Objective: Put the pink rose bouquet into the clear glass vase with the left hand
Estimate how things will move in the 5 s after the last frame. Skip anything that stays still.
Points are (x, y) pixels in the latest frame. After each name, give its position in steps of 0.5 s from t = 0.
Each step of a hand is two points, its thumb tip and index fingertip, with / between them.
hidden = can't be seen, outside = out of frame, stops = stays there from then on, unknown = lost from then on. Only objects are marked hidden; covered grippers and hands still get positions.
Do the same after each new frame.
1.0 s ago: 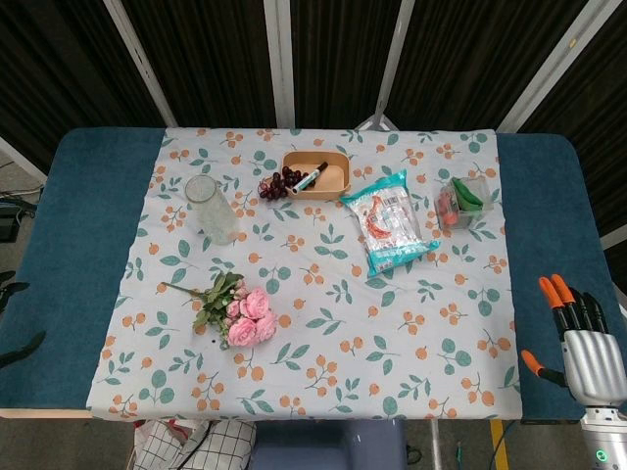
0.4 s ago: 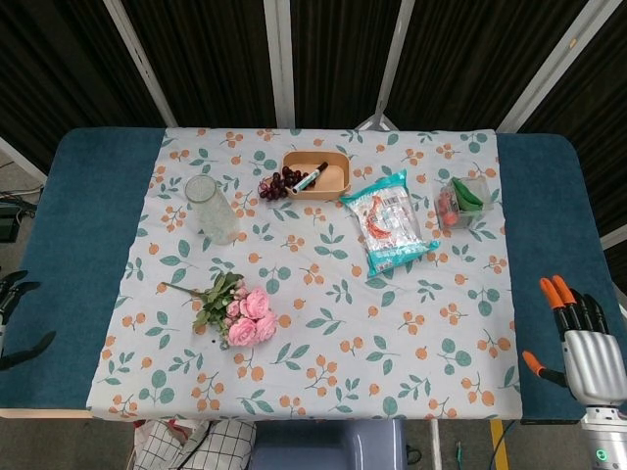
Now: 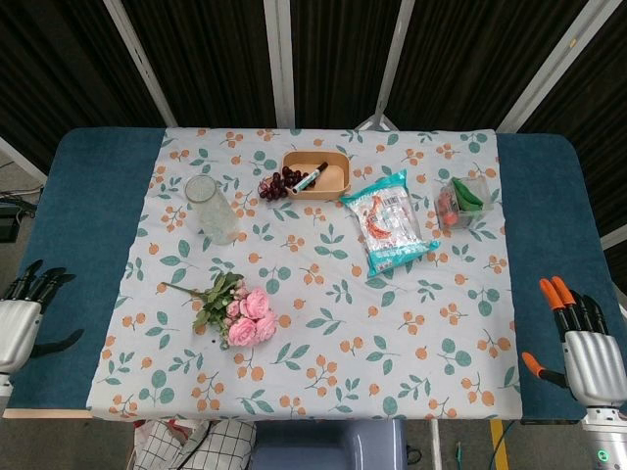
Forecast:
pink rose bouquet: (235, 309) (235, 309) (235, 309) (236, 309) (241, 305) (255, 301) (247, 258) (215, 185) (216, 146) (230, 153) (207, 173)
left robot hand: (82, 331)/(74, 276) (158, 326)/(168, 265) (205, 326)/(222, 270) (231, 321)/(249, 271) (237, 315)/(248, 286) (245, 315)/(258, 283) (232, 282)/(237, 235) (195, 218)/(191, 158) (198, 181)/(191, 125) (217, 181)/(208, 138) (192, 200)/(191, 149)
right robot hand: (524, 354)/(543, 281) (526, 353)/(545, 281) (529, 353)/(549, 280) (528, 353)/(548, 280) (531, 352)/(552, 279) (531, 352)/(553, 279) (530, 350)/(550, 278) (531, 346)/(552, 276) (533, 341)/(556, 272) (536, 340)/(560, 271) (537, 342)/(561, 273)

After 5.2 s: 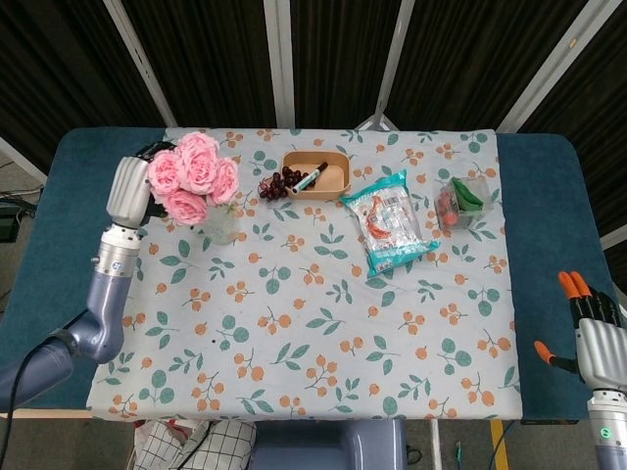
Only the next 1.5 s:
pink rose bouquet: (194, 181) (175, 194) stops
left robot hand: (178, 210)/(180, 152) (159, 225)/(168, 158) (122, 244)/(105, 171) (64, 308)/(36, 257)
right robot hand: (537, 343)/(561, 273) (529, 342)/(552, 272) (522, 343)/(545, 272) (513, 347)/(529, 275)

